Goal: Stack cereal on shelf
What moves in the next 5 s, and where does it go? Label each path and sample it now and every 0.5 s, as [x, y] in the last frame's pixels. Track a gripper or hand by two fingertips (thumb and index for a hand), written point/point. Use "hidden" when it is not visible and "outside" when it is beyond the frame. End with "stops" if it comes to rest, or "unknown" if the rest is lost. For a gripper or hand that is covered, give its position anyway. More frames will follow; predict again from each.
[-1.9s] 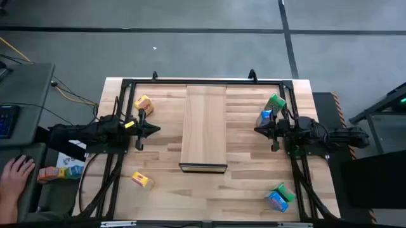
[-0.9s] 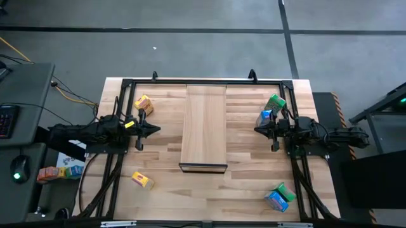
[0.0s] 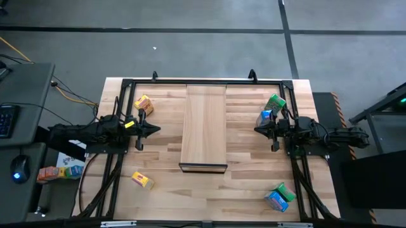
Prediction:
blue cereal box: [264, 119] [264, 119] [264, 119] [264, 119] [264, 119] [264, 119] [264, 119] [264, 119] [264, 119] [263, 116] [247, 103]
robot's right gripper: [254, 129]/[254, 129] [254, 129]/[254, 129] [254, 129]/[254, 129] [258, 122]/[258, 122] [259, 103]/[262, 98] [264, 117]/[270, 107] [268, 122]/[269, 111] [270, 118]/[269, 107] [269, 118]/[268, 110] [272, 119]/[271, 115] [255, 103]/[255, 99]

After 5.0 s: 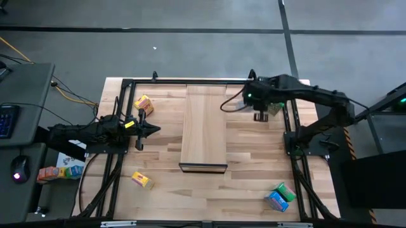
blue cereal box: [247, 103] [221, 94] [219, 98] hidden hidden hidden [222, 89] [222, 89] [222, 89] [219, 88] [216, 87]
robot's right gripper: [255, 103]/[255, 99] [232, 93]/[232, 88] [228, 95]/[227, 91] [228, 94]/[228, 89] [228, 96]/[226, 86] [223, 88]/[223, 78] [230, 94]/[232, 84] [235, 100]/[236, 99] [231, 93]/[231, 93] [229, 88]/[229, 88] [224, 86]/[224, 86]

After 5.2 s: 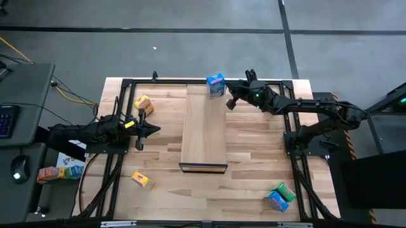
blue cereal box: [216, 86] [216, 86] [217, 87] [217, 87] [216, 86] [216, 87] [219, 87] [230, 89] [249, 98] stops
robot's right gripper: [226, 83]/[226, 83] [226, 95]/[226, 95] [202, 101]/[202, 101] [194, 85]/[194, 85] [199, 82]/[199, 82] [202, 86]/[202, 86] [211, 89]/[211, 89] [219, 92]/[219, 92] [230, 91]/[230, 91] [251, 101]/[251, 100] [247, 100]/[252, 91]

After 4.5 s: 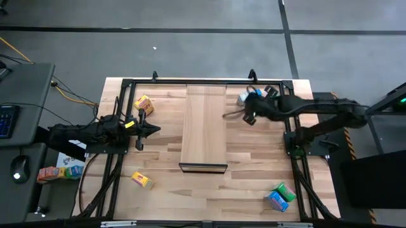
blue cereal box: [250, 97] [250, 97] [250, 97] [250, 97] [251, 96] [254, 91] hidden [211, 113] [212, 107] stops
hand on the right: outside outside outside [236, 224]/[265, 214] [238, 223]/[269, 217] [239, 224]/[275, 221] outside outside outside outside outside
robot's right gripper: [251, 101]/[251, 100] [247, 100]/[252, 91] [247, 101]/[246, 90] [246, 102]/[243, 92] [247, 98]/[246, 94] [251, 89]/[251, 85] [232, 87]/[231, 83] [214, 115]/[213, 111] [216, 107]/[215, 99] [219, 96]/[220, 86] [230, 95]/[232, 86]

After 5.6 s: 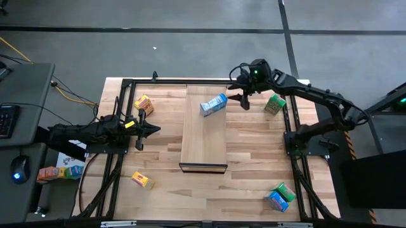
blue cereal box: [213, 105] [212, 106] [210, 106] [207, 107] [204, 106] stops
robot's right gripper: [228, 98]/[228, 90] [225, 105]/[224, 97] [222, 103]/[222, 94] [220, 111]/[219, 102] [216, 114]/[216, 104] [212, 112]/[212, 102] [213, 109]/[217, 92] [212, 109]/[217, 93] [212, 109]/[217, 93] [209, 113]/[213, 98] [208, 113]/[212, 101]

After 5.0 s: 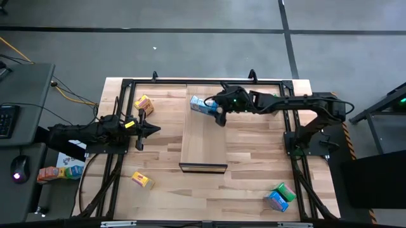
blue cereal box: [204, 106] [206, 95] [221, 92] [224, 104] [224, 107] [224, 108] [220, 106] [215, 104] [211, 103] stops
robot's right gripper: [208, 113]/[212, 101] [213, 97]/[214, 93] [235, 98]/[237, 95] [229, 102]/[231, 98] [229, 108]/[231, 104] [229, 108]/[231, 104] [226, 107]/[228, 101] [215, 103]/[217, 95] [212, 96]/[213, 87] [224, 119]/[224, 118] [206, 111]/[206, 111]

